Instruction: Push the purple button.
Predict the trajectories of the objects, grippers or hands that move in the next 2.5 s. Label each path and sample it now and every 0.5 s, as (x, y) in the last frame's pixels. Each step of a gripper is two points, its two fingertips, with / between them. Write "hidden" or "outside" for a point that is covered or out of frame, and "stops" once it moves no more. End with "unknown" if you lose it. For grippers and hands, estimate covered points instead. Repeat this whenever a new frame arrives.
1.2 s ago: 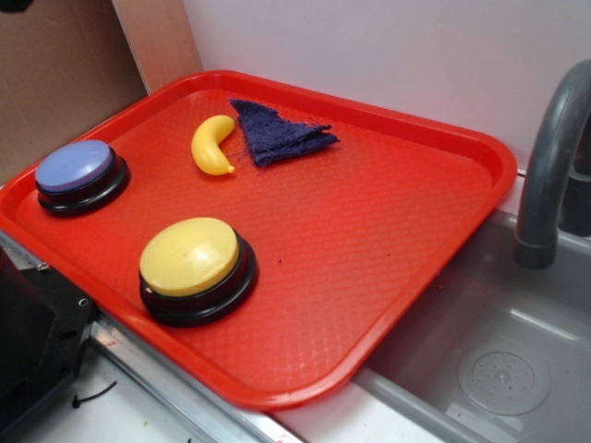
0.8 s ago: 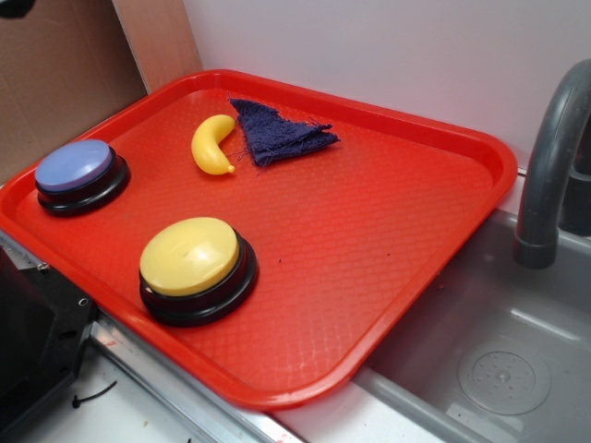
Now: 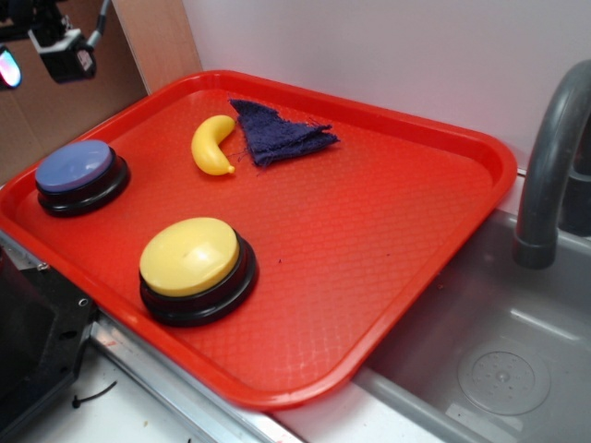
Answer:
robot's right gripper: (14, 89)/(77, 82) (37, 131)/(95, 123) (49, 145)/(110, 140) (59, 151)/(120, 150) (56, 150)/(117, 149) (41, 139)/(104, 137)

